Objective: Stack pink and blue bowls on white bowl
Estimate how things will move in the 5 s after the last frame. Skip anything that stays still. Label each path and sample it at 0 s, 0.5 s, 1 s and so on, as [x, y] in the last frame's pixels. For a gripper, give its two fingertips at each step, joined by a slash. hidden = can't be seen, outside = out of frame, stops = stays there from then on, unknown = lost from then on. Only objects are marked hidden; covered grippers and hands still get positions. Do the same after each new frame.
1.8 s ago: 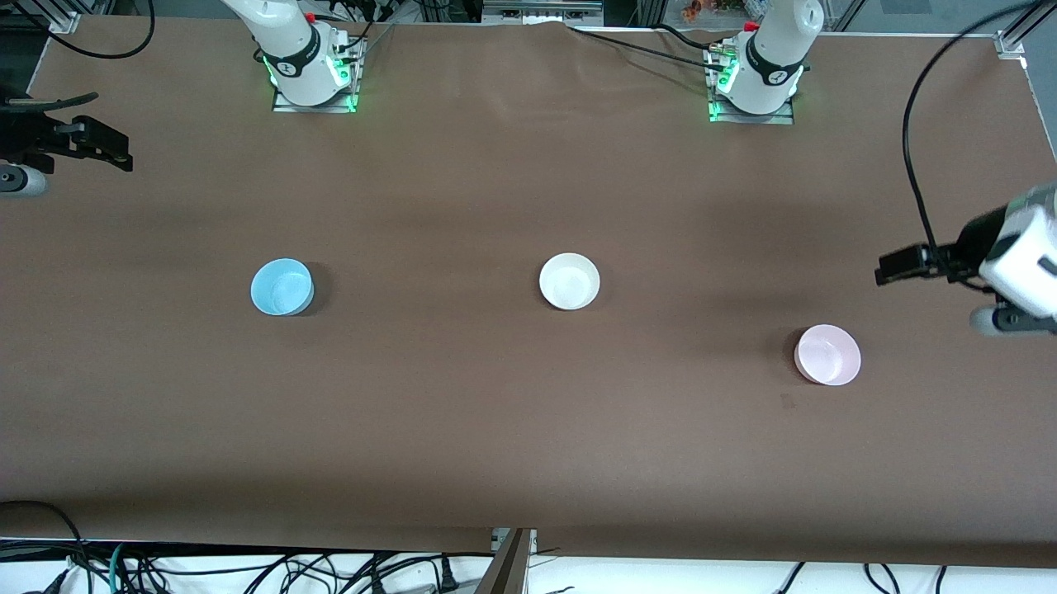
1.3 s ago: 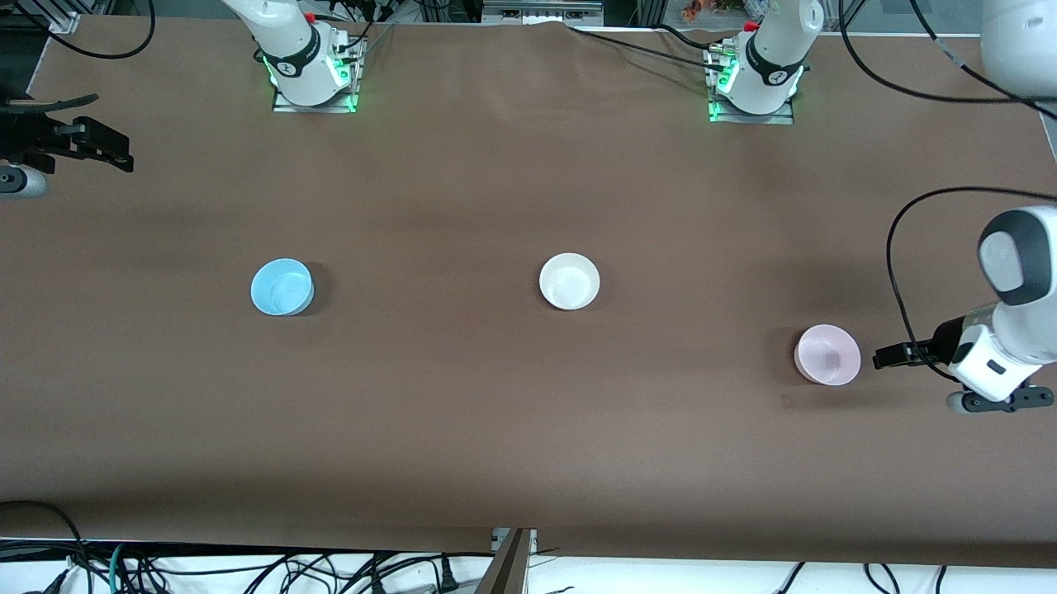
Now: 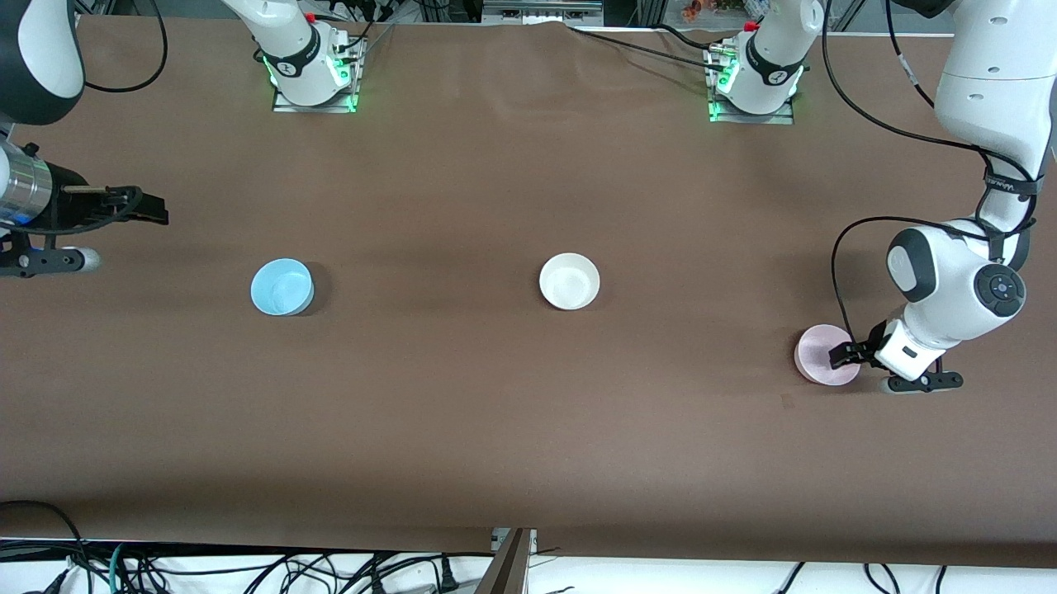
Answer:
pink bowl: [827, 355] [824, 365] [773, 359] [722, 354] [676, 338] [635, 312] [594, 287] [575, 277] [575, 281] [573, 289] [571, 294]
blue bowl: [282, 287] [282, 287] [282, 287] [282, 287] [282, 287] [282, 287] [282, 287] [280, 290] [276, 294] [285, 293] [350, 291]
robot's left gripper: [834, 365]/[871, 363] [848, 365]/[853, 365] [835, 368]/[836, 368] [762, 356]/[764, 355] [674, 315]/[676, 314] [616, 277]/[618, 276] [599, 266]/[601, 265] [597, 262]/[598, 262] [594, 268]/[595, 267] [590, 276]/[591, 275] [585, 284]/[598, 275]
robot's right gripper: [100, 222]/[162, 219] [133, 272]/[189, 270] [177, 298]/[225, 297] [204, 295]/[247, 296] [216, 294]/[258, 294] [228, 292]/[268, 292] [248, 291]/[261, 291] [255, 292]/[255, 292] [245, 295]/[246, 295] [253, 295]/[253, 295] [318, 289]/[319, 289]

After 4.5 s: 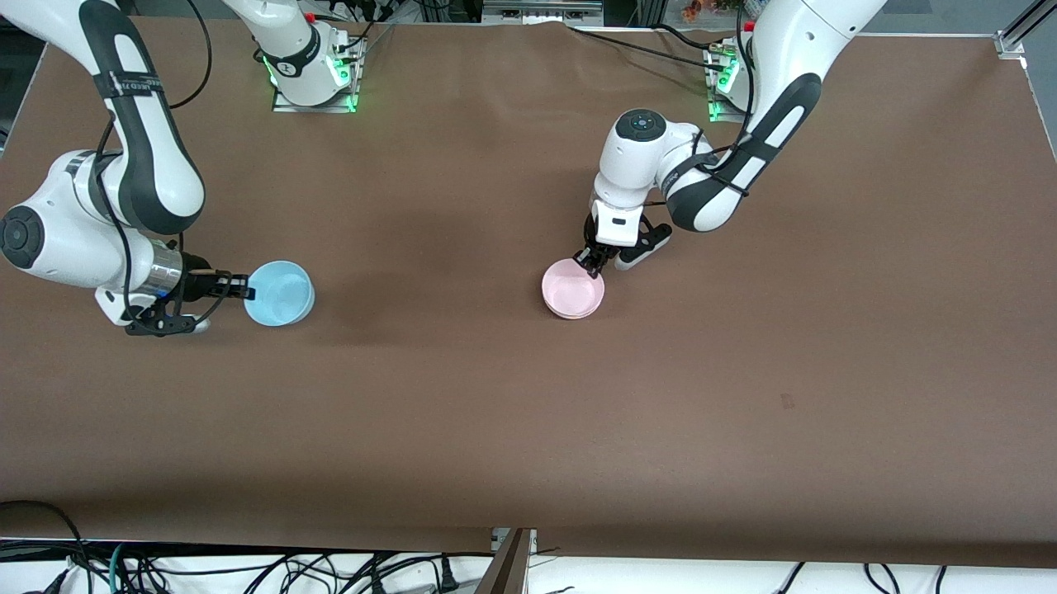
blue bowl: [279, 294] [341, 290] [430, 296] [519, 301] [565, 301] [575, 297] stops
robot's left gripper: [591, 275]/[592, 274] [586, 283]/[596, 275] [596, 313]/[608, 303] [609, 327]/[619, 314] [666, 346]/[679, 330] [820, 354]/[841, 336] [897, 327]/[926, 316] [901, 303]/[935, 296] [878, 289]/[915, 284] [869, 266]/[906, 265] [847, 241]/[901, 240]
robot's right gripper: [249, 295]/[250, 295] [312, 290]/[313, 290] [387, 285]/[387, 285] [490, 296]/[491, 296] [544, 295]/[545, 295] [546, 293]/[546, 293] [543, 291]/[544, 291] [542, 287]/[543, 288] [540, 287]/[541, 287] [531, 285]/[552, 288] [488, 294]/[533, 300]

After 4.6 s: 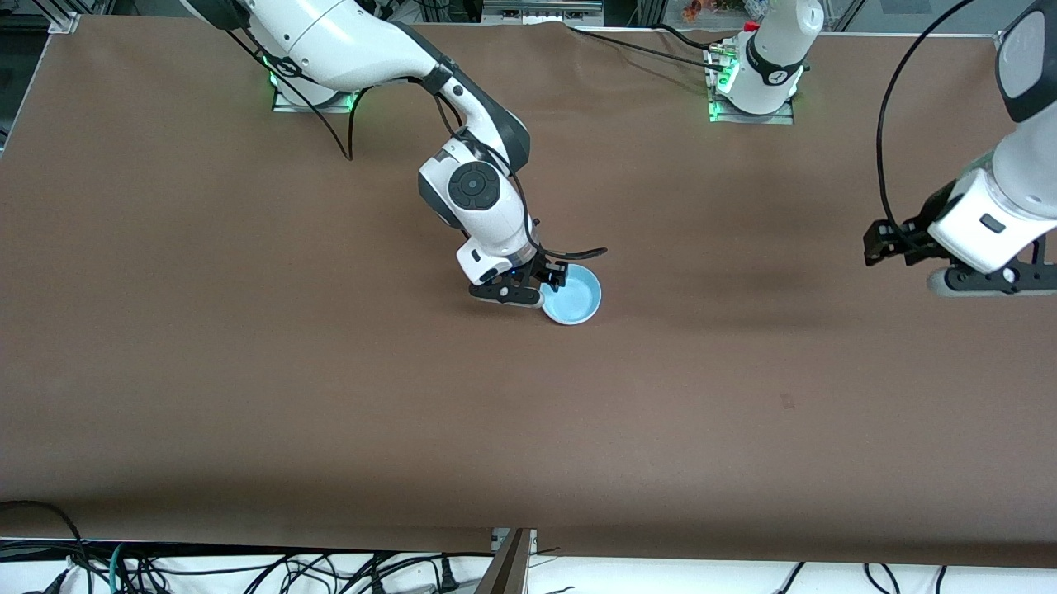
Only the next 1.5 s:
robot's left gripper: [867, 258]/[905, 257] [847, 239]/[907, 237] [855, 215]/[919, 214] [866, 191]/[935, 193]
robot's right gripper: [527, 286]/[555, 289] [467, 297]/[514, 302] [290, 295]/[346, 288] [153, 251]/[219, 243]

